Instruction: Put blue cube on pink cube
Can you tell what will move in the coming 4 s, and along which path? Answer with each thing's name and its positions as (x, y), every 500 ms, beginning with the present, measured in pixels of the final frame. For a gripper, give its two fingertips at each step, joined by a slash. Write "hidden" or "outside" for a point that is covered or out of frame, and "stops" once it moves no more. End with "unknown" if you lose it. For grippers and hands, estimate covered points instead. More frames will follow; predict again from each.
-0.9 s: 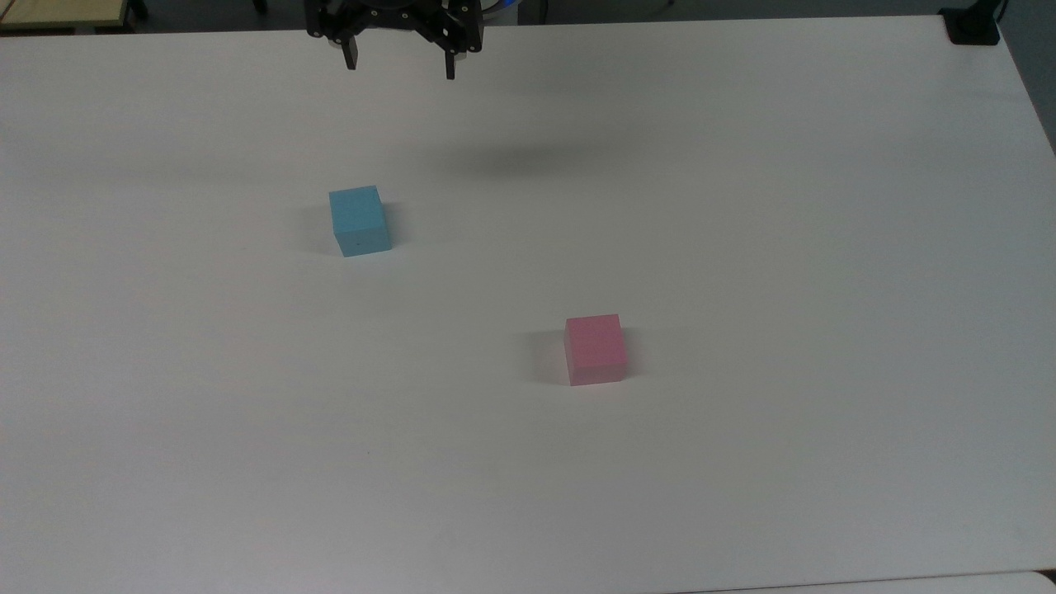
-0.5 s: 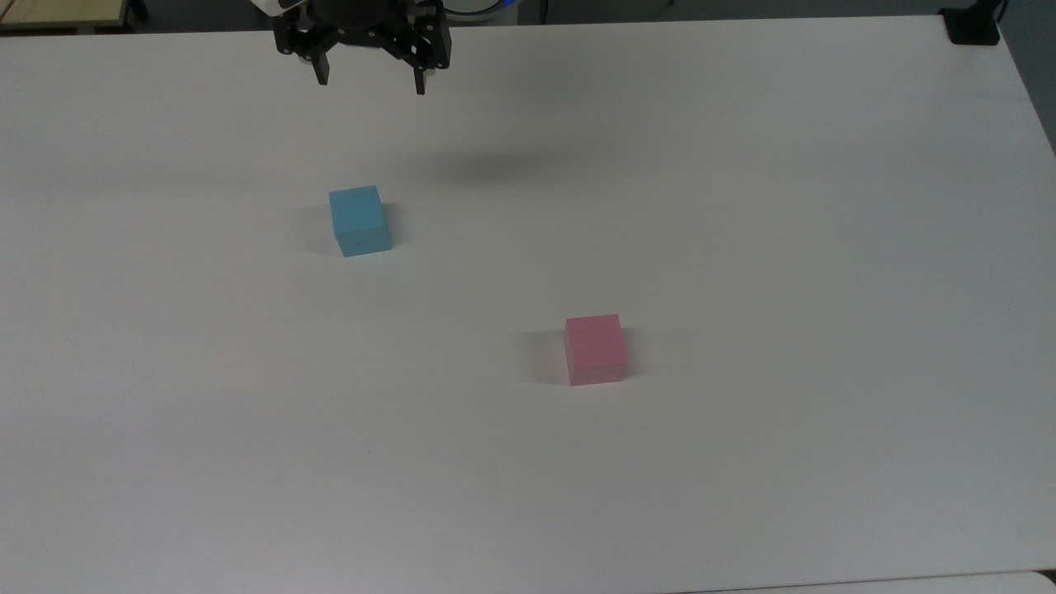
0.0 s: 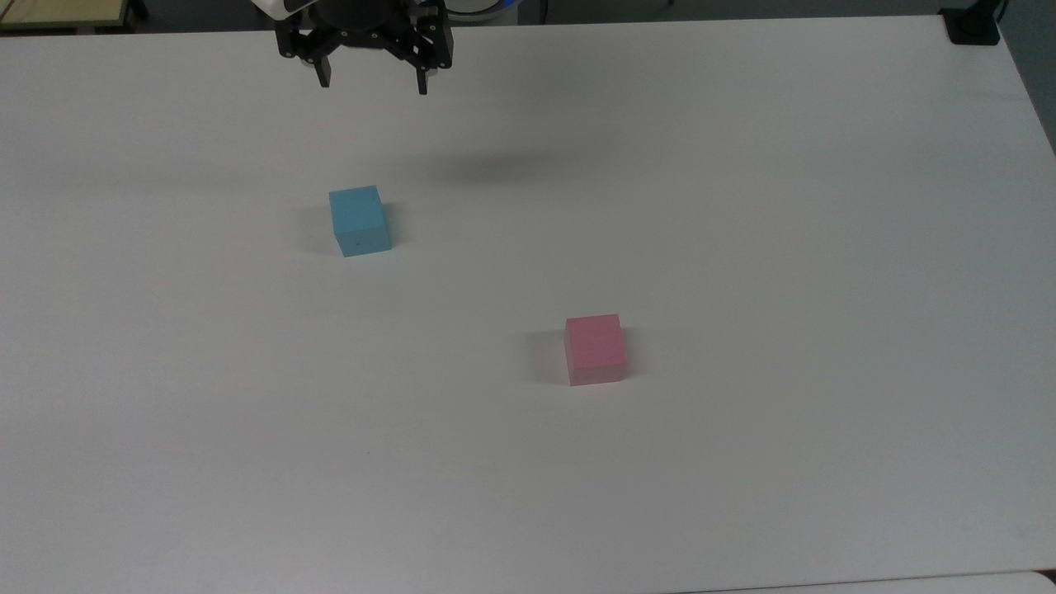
blue cube: (360, 221) (360, 221) (360, 221) (359, 221) (376, 211) (471, 227) (582, 280) (592, 308) (597, 325)
gripper: (332, 79)/(420, 87) (344, 93)/(431, 96) (327, 174)/(405, 175) (320, 217)/(390, 218) (332, 218)/(377, 218) (442, 205)/(492, 207) (565, 281)/(613, 281) (568, 316)/(614, 317) (556, 321)/(636, 326)

